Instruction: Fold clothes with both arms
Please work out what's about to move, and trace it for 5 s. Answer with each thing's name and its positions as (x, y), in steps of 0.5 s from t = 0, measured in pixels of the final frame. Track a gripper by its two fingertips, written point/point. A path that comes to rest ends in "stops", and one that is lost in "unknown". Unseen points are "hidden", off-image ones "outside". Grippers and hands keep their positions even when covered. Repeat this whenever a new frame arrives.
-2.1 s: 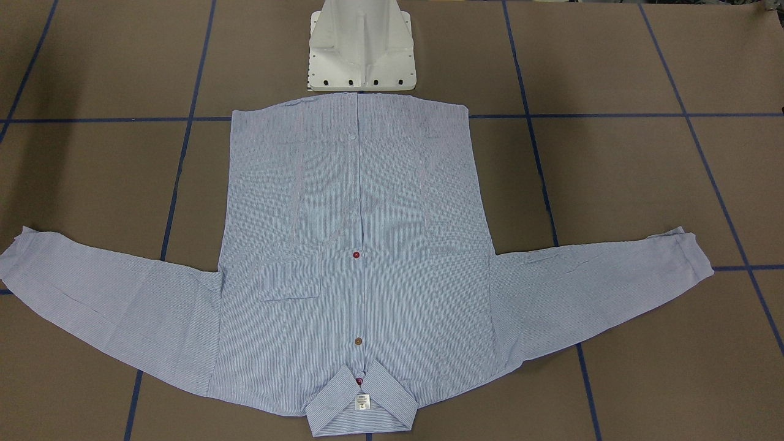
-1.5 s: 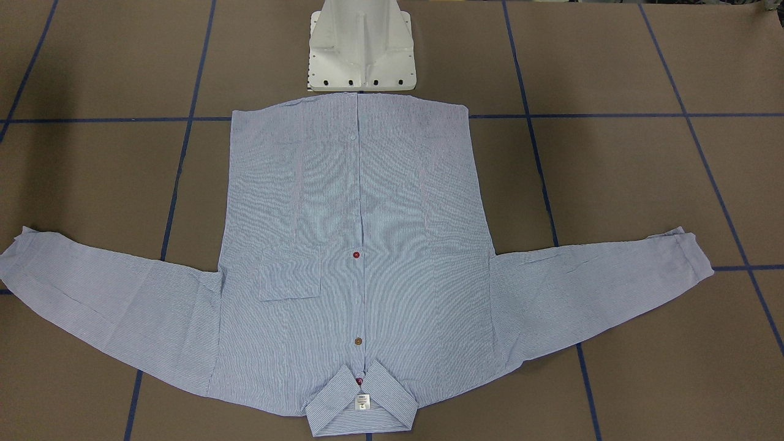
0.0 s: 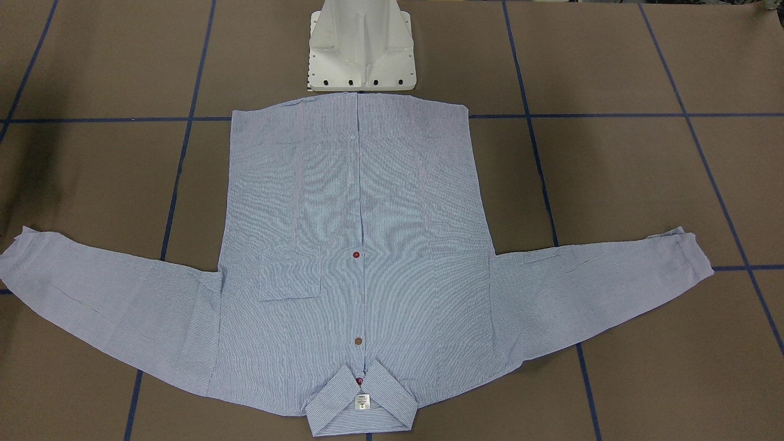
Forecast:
robot's right gripper: outside outside outside outside (1, 262)/outside outside (1, 270)/outside outside outside (3, 271)/outside (4, 271)/outside

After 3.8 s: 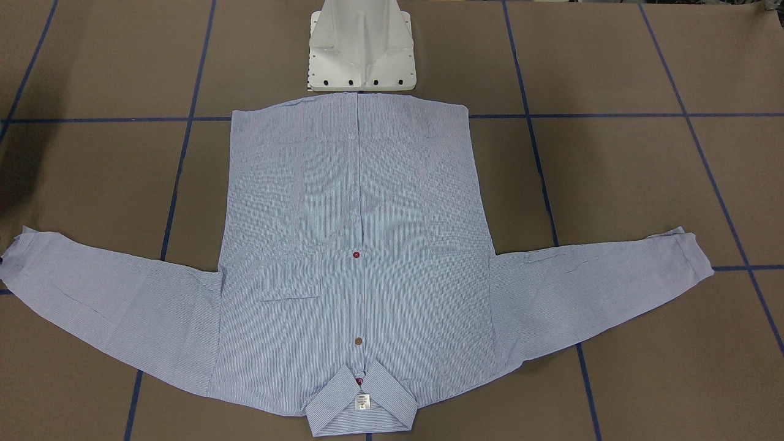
robot's right gripper: outside (0, 269)/outside (5, 271)/outside (0, 270)/outside (1, 267)/(1, 267) (12, 262)/outside (10, 262)/outside (5, 266)/outside stops

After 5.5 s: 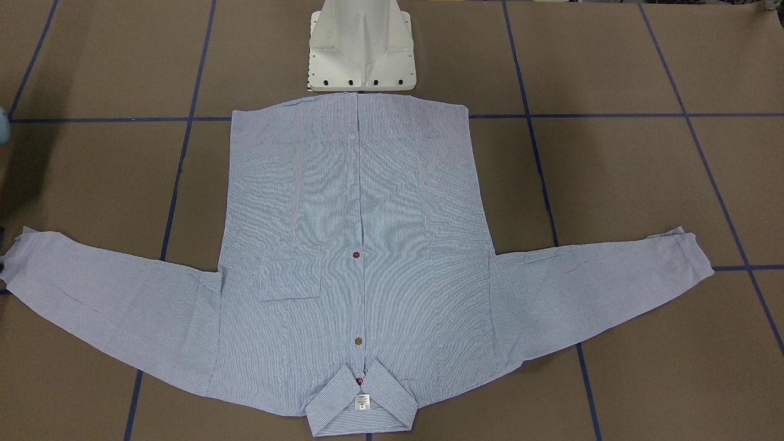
blue striped shirt: (356, 268) (356, 268) (356, 268) (356, 268) (356, 268) (356, 268) (356, 268) (356, 268) (361, 268) (375, 267) (388, 266)
robot's right gripper: outside (6, 269)/(6, 269) (24, 253)/(2, 256) (36, 234)/(12, 236) (34, 229)/(10, 230) (40, 231)/(18, 233) (39, 234)/(25, 235) (33, 233)/(33, 233) (57, 228)/(57, 228) (174, 247)/(173, 247) (332, 281)/(331, 281)

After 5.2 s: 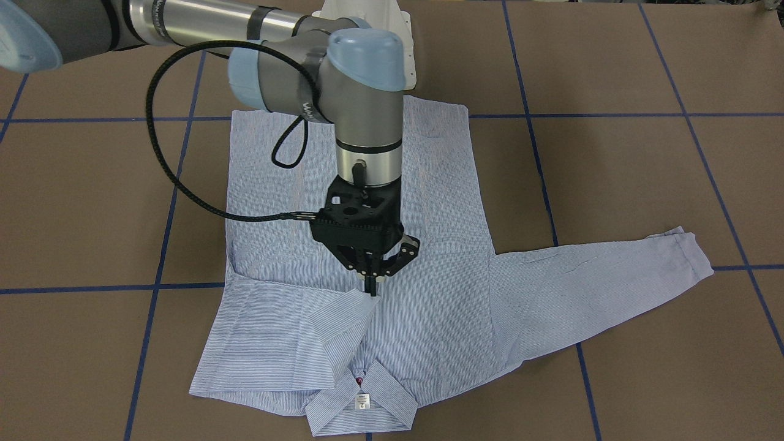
robot's left gripper: outside outside outside outside outside outside/(775, 176) (771, 226)/(723, 217) (738, 244)/(698, 237) (708, 242)/(674, 235) (695, 236)/(670, 231) (696, 237)/(673, 232)
robot's right gripper: (370, 292)/(369, 292) (433, 293)/(432, 293) (453, 270)/(434, 268) (478, 268)/(425, 261) (410, 255)/(349, 251) (183, 206)/(111, 214) outside outside outside outside outside

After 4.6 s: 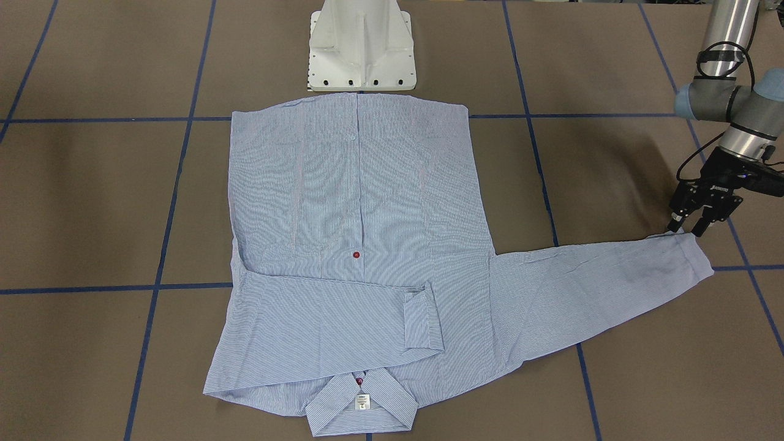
blue striped shirt: (396, 265) (396, 265) (396, 265) (395, 265) (392, 265) (379, 264) (368, 262) stops
robot's left gripper: (694, 236)/(671, 231) (697, 237)/(675, 233) (692, 239)/(679, 237) (678, 235)/(678, 235) (650, 244)/(649, 244) (542, 262)/(542, 261) (401, 244)/(401, 243) (333, 257)/(333, 257) (293, 251)/(260, 248) (320, 236)/(269, 227) (414, 178)/(366, 165)
robot's right gripper: outside outside outside outside outside outside outside outside outside outside (72, 132)/(20, 144)

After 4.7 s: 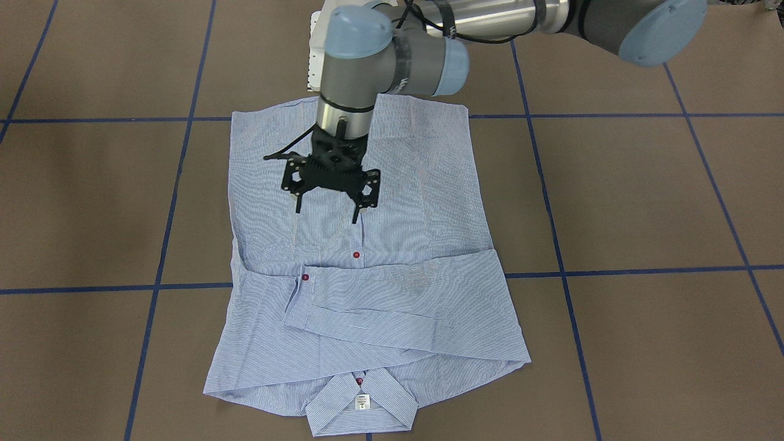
robot's left gripper: (347, 222)/(297, 211) (440, 160)/(393, 146) (484, 118)/(440, 108) (475, 98)/(437, 94) (479, 99)/(445, 100) (476, 108)/(453, 109) (473, 109)/(457, 110) stops
robot's right gripper: outside (114, 123)/(64, 134) (180, 94)/(135, 99) (210, 86)/(167, 88) (224, 79)/(183, 83) stops

